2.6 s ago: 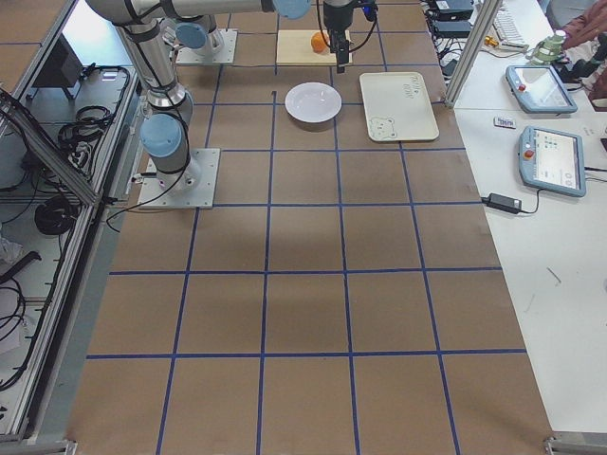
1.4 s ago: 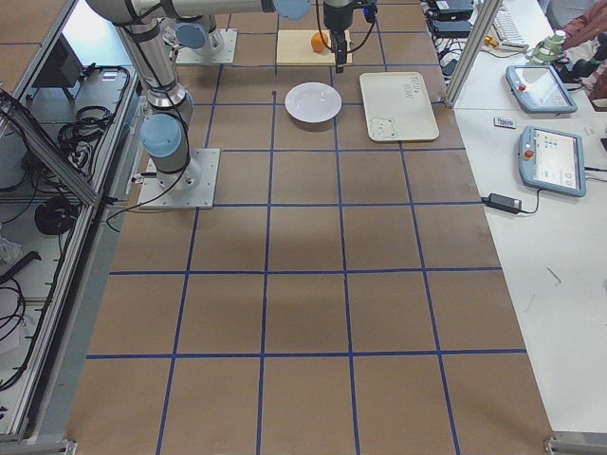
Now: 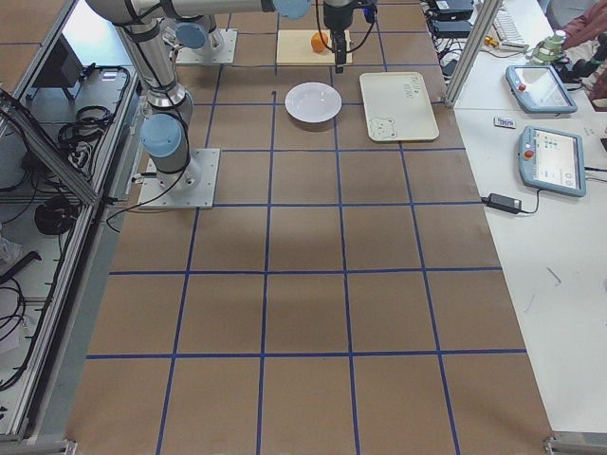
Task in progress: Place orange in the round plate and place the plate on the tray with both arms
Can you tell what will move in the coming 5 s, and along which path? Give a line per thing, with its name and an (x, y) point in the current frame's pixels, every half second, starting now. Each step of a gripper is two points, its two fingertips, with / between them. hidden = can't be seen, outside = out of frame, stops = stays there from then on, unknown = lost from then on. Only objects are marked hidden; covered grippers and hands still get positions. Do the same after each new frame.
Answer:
orange: (320, 42) (320, 42) (320, 42) (320, 42) (320, 42) (321, 42) (322, 42) (322, 48) (322, 53) (317, 74) (312, 95)
left gripper: outside outside outside outside (311, 28)/(329, 25) (313, 38)/(329, 33) (316, 48)/(328, 42) (318, 55)/(326, 46) (321, 62)/(323, 51) (318, 83)/(317, 72) (317, 101)/(313, 89)

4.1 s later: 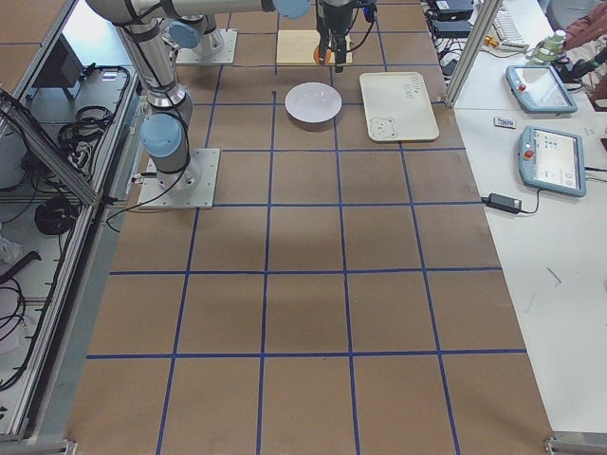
orange: (322, 55) (315, 82) (312, 96) (312, 99) (312, 99) (312, 99) hidden hidden hidden hidden (335, 88)
white round plate: (313, 102) (313, 102) (313, 102) (313, 102) (313, 102) (313, 102) (313, 102) (313, 102) (313, 102) (317, 100) (327, 93)
left gripper: (322, 64)/(322, 52) (317, 91)/(314, 79) (319, 99)/(314, 87) (328, 83)/(323, 72) outside outside outside outside outside outside outside
right gripper: (340, 73)/(338, 60) (345, 68)/(342, 56) (348, 73)/(345, 60) (346, 86)/(345, 72) (335, 100)/(334, 88) (324, 115)/(324, 104) (321, 128)/(321, 116) (318, 130)/(318, 119) (314, 128)/(316, 119) (314, 123)/(316, 115) (318, 115)/(320, 108)

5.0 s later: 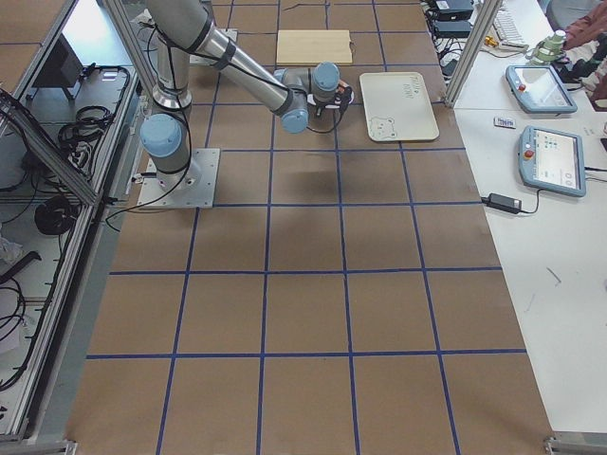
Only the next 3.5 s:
orange: (335, 88) (362, 89) (389, 90) (404, 91) hidden hidden hidden (387, 95)
white round plate: (327, 93) (353, 94) (379, 96) (394, 97) stops
right gripper: (318, 115)/(320, 108) (344, 118)/(346, 111) (370, 121)/(372, 114) (389, 125)/(391, 117) (397, 131)/(399, 121) (406, 138)/(408, 125) (385, 114)/(387, 100) (360, 85)/(361, 71)

